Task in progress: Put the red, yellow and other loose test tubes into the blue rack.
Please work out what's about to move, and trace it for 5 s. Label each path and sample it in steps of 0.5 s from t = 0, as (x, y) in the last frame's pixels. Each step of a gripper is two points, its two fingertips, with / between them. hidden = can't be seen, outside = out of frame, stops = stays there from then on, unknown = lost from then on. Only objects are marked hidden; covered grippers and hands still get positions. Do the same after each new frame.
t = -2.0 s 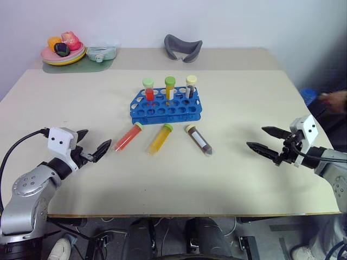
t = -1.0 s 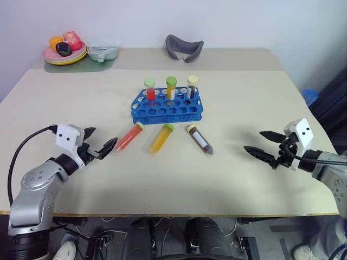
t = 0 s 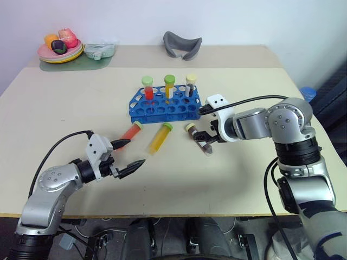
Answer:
brown test tube with cream cap: (199, 140) (196, 141) (196, 141) (196, 141) (196, 141) (198, 141) (194, 120) (189, 90) (191, 76) (193, 86) (195, 89)
left gripper: (131, 140)/(146, 160) (138, 145)/(151, 167) (141, 143)/(155, 165) (139, 148)/(152, 171) (138, 143)/(152, 165) (137, 145)/(151, 167) (131, 140)/(146, 161) (129, 129)/(146, 148) (132, 119)/(151, 137) (132, 116)/(152, 133) (130, 118)/(150, 134)
right gripper: (194, 136)/(209, 125) (184, 144)/(202, 132) (189, 147)/(205, 135) (190, 149)/(206, 137) (193, 148)/(204, 139) (196, 146)/(204, 139) (191, 126)/(200, 119) (182, 96)/(196, 90) (182, 79)/(196, 76) (185, 88)/(198, 86) (188, 90)/(200, 88)

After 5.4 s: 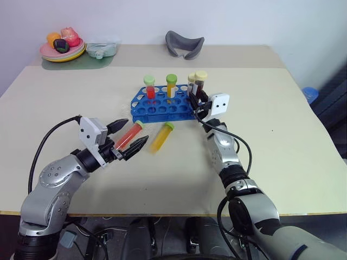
brown test tube with cream cap: (197, 91) (197, 92) (198, 93) (197, 96) (195, 101) (194, 102) (196, 103) (197, 103) (198, 103) (200, 103) (201, 104)
red test tube with light green cap: (129, 135) (129, 135) (129, 135) (129, 135) (129, 135) (129, 135) (131, 135) (132, 135) (132, 135) hidden (136, 135)
left gripper: (129, 120)/(149, 135) (128, 121)/(147, 137) (128, 122)/(147, 138) (127, 122)/(146, 138) (127, 122)/(146, 138) (114, 121)/(134, 136) (114, 117)/(134, 131) (129, 121)/(149, 135) (141, 127)/(161, 139) (153, 132)/(172, 139) (151, 130)/(169, 138)
right gripper: (190, 93)/(202, 90) (190, 93)/(202, 91) (190, 94)/(203, 92) (189, 98)/(201, 96) (185, 99)/(204, 94) (194, 118)/(214, 106) (192, 140)/(208, 122) (194, 151)/(207, 130) (200, 155)/(211, 134) (205, 161)/(215, 139) (208, 159)/(220, 138)

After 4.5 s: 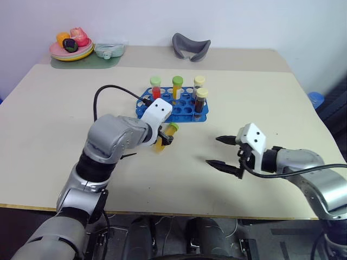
yellow test tube with green cap: (166, 138) (166, 137) (164, 136) (163, 137) (163, 137) (162, 137) (162, 137) (161, 137) (161, 137) (159, 136) (159, 135)
left gripper: (153, 132)/(172, 139) (151, 130)/(169, 138) (154, 132)/(173, 140) (156, 133)/(176, 141) (155, 132)/(176, 140) (155, 131)/(176, 138) (154, 131)/(175, 138) (153, 131)/(173, 138) (152, 132)/(172, 139) (156, 133)/(165, 135) (155, 132)/(165, 134)

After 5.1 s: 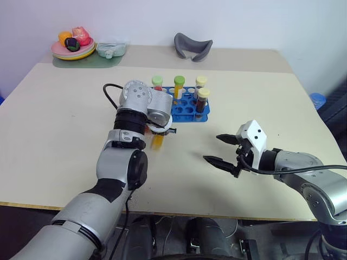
yellow test tube with green cap: (159, 134) (160, 124) (161, 106) (163, 81) (172, 85) (181, 89) (183, 90) (181, 92) (182, 95) (181, 98) (180, 102)
left gripper: (155, 132)/(165, 134) (155, 120)/(165, 124) (156, 103)/(167, 106) (157, 77)/(170, 81) (166, 82)/(179, 84) (176, 86)/(188, 87) (177, 87)/(189, 89) (176, 89)/(188, 92) (176, 92)/(189, 94) (175, 93)/(190, 96) (165, 90)/(195, 94)
right gripper: (203, 157)/(216, 136) (201, 154)/(214, 133) (200, 145)/(215, 126) (200, 131)/(217, 115) (203, 132)/(221, 117) (207, 133)/(224, 120) stops

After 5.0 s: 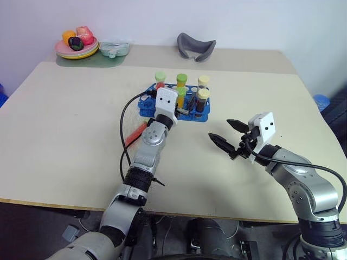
red test tube with light green cap: (137, 134) (134, 135) (134, 135) (134, 135) (134, 135) (133, 134) (132, 134) (134, 114) (137, 88) (143, 80) (151, 89)
left gripper: (165, 90)/(195, 94) (138, 90)/(162, 101) (116, 107)/(134, 117) (121, 125)/(140, 134) (123, 126)/(139, 134) (125, 128)/(138, 135) (127, 131)/(136, 136) (129, 110)/(140, 113) (132, 83)/(144, 85) (138, 74)/(150, 76) (145, 84)/(158, 85)
right gripper: (208, 133)/(227, 120) (210, 137)/(227, 123) (210, 146)/(223, 126) (206, 151)/(219, 131) (205, 151)/(218, 132) (203, 151)/(216, 132) (201, 151)/(215, 132) (200, 148)/(214, 129) (199, 143)/(214, 125) (199, 140)/(214, 123) (201, 140)/(216, 123)

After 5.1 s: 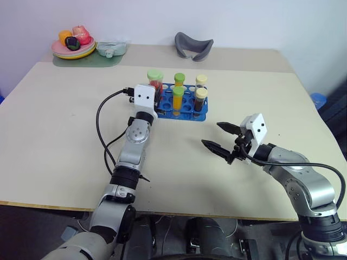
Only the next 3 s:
red test tube with light green cap: (152, 90) (153, 91) (153, 92) (154, 92) (154, 95) (153, 99) (152, 100)
left gripper: (147, 86)/(160, 87) (148, 87)/(161, 88) (148, 88)/(161, 89) (149, 88)/(162, 90) (149, 93)/(161, 95) (142, 95)/(160, 97) (120, 112)/(138, 117)
right gripper: (201, 140)/(216, 123) (201, 140)/(217, 124) (201, 140)/(217, 124) (202, 140)/(217, 124) (202, 140)/(217, 124) (201, 140)/(217, 124) (219, 142)/(234, 125)

